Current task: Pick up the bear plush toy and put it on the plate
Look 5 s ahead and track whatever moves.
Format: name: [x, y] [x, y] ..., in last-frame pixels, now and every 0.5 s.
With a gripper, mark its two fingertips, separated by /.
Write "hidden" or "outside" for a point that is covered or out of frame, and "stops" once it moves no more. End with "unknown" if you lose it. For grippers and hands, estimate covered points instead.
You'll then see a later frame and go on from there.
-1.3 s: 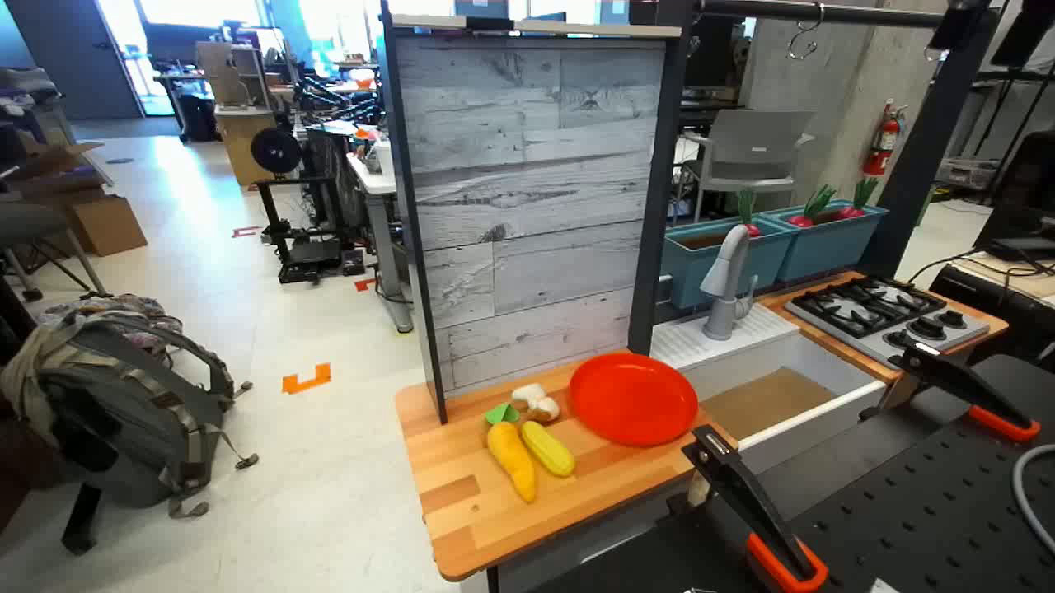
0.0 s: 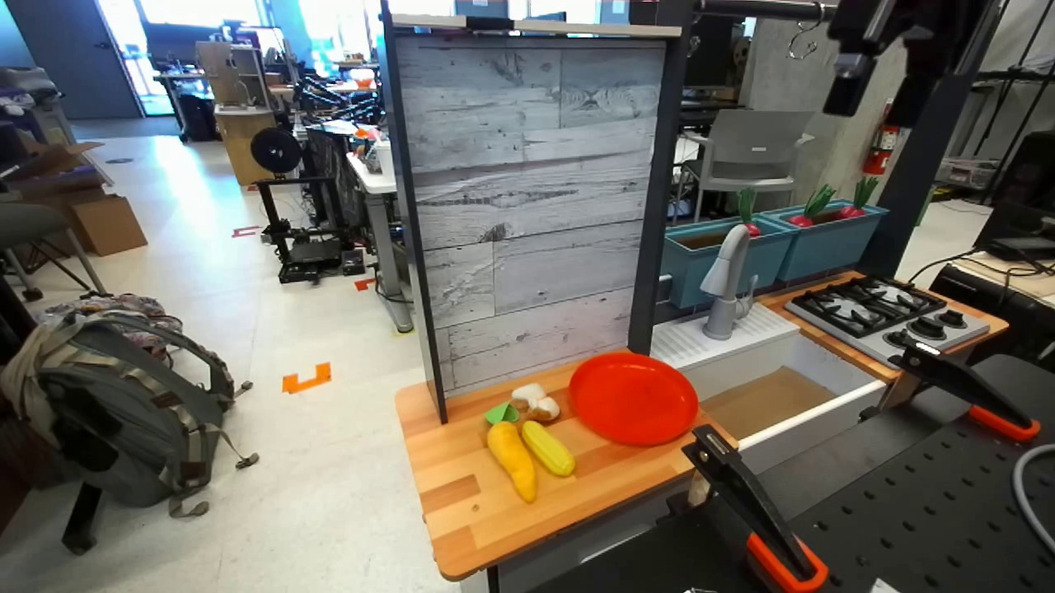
brown and white bear plush: [534, 404] [534, 404] [534, 404] [534, 404] [534, 404] [535, 404] [537, 404] [543, 404] [552, 385] [578, 363] [619, 353]
gripper: [895, 127]/[840, 118] [757, 225]/[692, 219] [667, 297]/[603, 293] [615, 344]/[552, 343] [576, 377]/[515, 380] [562, 382]/[503, 387] [553, 391]/[513, 396] [540, 399]/[531, 401] [542, 393]/[535, 394] [569, 349]/[562, 350] [614, 350]/[607, 350]

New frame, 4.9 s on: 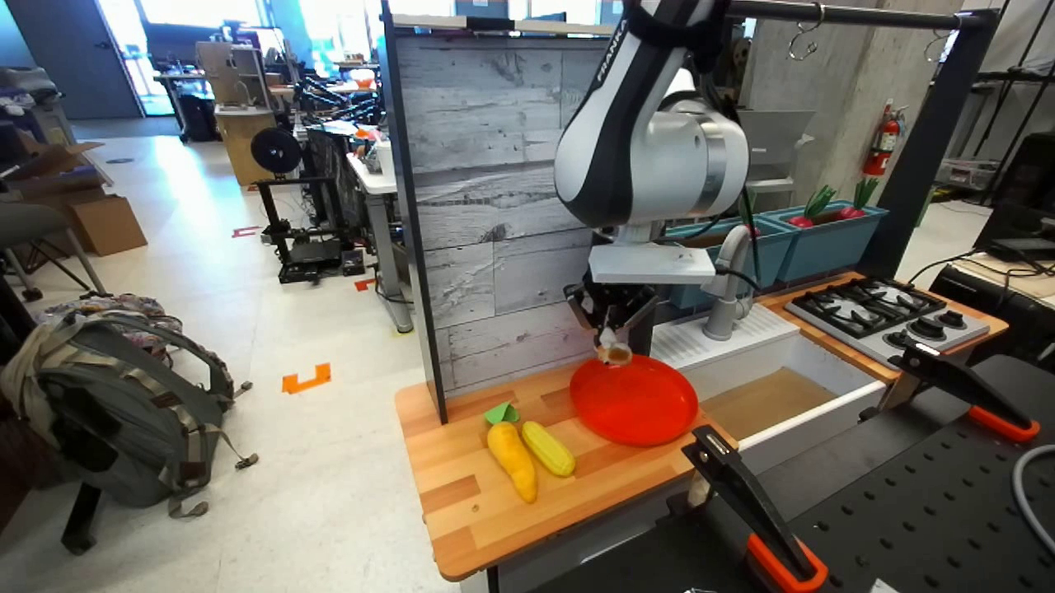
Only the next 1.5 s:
brown and white bear plush: [612, 348] [626, 372] [626, 387] [625, 389]
gripper: [604, 345]/[597, 346] [622, 372]/[615, 372] [636, 381]/[603, 383] [644, 368]/[588, 373]

